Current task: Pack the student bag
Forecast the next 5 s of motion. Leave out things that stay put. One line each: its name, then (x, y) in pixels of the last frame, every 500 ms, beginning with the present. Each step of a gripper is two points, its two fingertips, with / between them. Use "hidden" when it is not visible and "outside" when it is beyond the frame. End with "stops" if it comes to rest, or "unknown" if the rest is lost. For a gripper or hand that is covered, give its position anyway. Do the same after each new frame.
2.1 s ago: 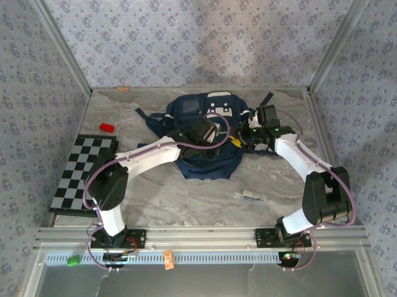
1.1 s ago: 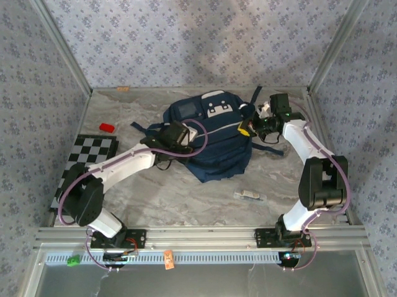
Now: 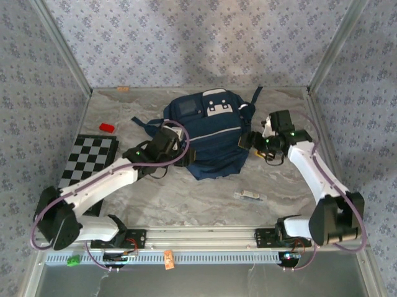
clear plastic stationery case: (250, 197) (250, 197) (250, 197) (239, 195) (228, 192) (224, 192) (218, 189) (226, 186) (233, 183) (240, 179) (241, 176)
left gripper: (195, 154)/(194, 160) (196, 166)/(195, 173) (200, 172)/(198, 179) (198, 171)/(198, 178) (195, 169)/(194, 177) (189, 169)/(189, 177) (186, 168)/(186, 176) (191, 164)/(190, 171) (196, 160)/(193, 167) (201, 155)/(198, 161) (205, 145)/(202, 150)
right gripper: (239, 143)/(254, 153) (242, 171)/(256, 177) (243, 189)/(257, 196) (230, 188)/(245, 195) (218, 191)/(234, 194) (215, 196)/(231, 193) (211, 201)/(225, 196) (220, 197)/(232, 193) (229, 192)/(240, 190) (236, 188)/(246, 187) (237, 183)/(247, 182)

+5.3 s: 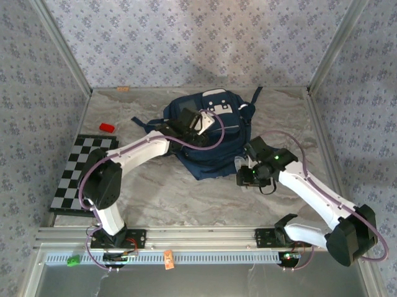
navy blue backpack: (208, 132) (208, 133) (210, 134) (212, 136) (212, 136) (212, 136) (213, 137) (213, 137) (217, 138) (222, 140) (222, 140)
clear plastic stationery case: (242, 173) (236, 161) (231, 146) (228, 135) hidden hidden hidden hidden hidden hidden hidden
left gripper: (208, 139)/(205, 143) (209, 135)/(207, 139) (212, 130)/(211, 134) (215, 129)/(213, 133) (215, 128)/(213, 133) (215, 128)/(213, 132) (210, 129)/(208, 136) (197, 135)/(192, 145) (203, 140)/(197, 149) (211, 143)/(206, 151) (212, 141)/(208, 149)
right gripper: (238, 181)/(247, 179) (231, 167)/(241, 165) (224, 152)/(236, 150) (219, 139)/(232, 140) (218, 136)/(227, 141) (217, 134)/(223, 143) (223, 144)/(231, 152) (223, 157)/(231, 163) (223, 158)/(230, 163) (219, 163)/(224, 167) (211, 163)/(216, 167)

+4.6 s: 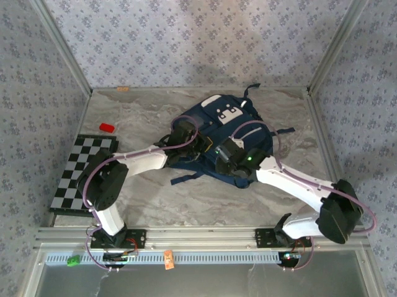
navy blue backpack: (223, 140) (222, 140) (221, 141) (219, 141) (217, 140) (217, 141) (218, 144) (219, 144) (219, 144) (216, 143) (213, 142)
left gripper: (212, 143)/(207, 151) (212, 141)/(207, 149) (211, 140)/(207, 148) (210, 139)/(205, 147) (208, 139)/(202, 148) (202, 135)/(197, 143) (196, 131)/(190, 138) (191, 146)/(183, 157) (202, 155)/(197, 163) (191, 144)/(186, 152) (179, 134)/(176, 140)
right gripper: (216, 166)/(221, 170) (211, 163)/(215, 166) (210, 161)/(215, 165) (211, 161)/(215, 165) (211, 162)/(216, 167) (210, 170)/(215, 173) (209, 178)/(213, 181) (208, 178)/(212, 180) (208, 178)/(212, 180) (213, 177)/(217, 180) (218, 177)/(222, 179)

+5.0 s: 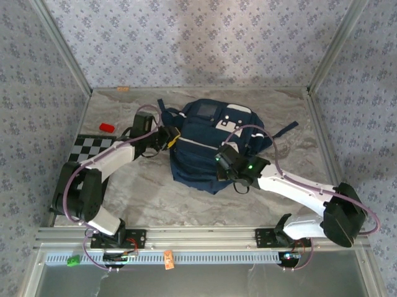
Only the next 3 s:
left gripper: (179, 134)/(176, 140) (187, 141)/(183, 147) (194, 147)/(190, 153) (201, 153)/(197, 160) (201, 149)/(196, 156) (177, 139)/(172, 147) (141, 128)/(140, 136)
right gripper: (218, 177)/(222, 179) (220, 175)/(225, 177) (223, 172)/(227, 175) (225, 170)/(230, 173) (232, 157)/(237, 161) (247, 150)/(256, 155) (267, 149)/(281, 154)

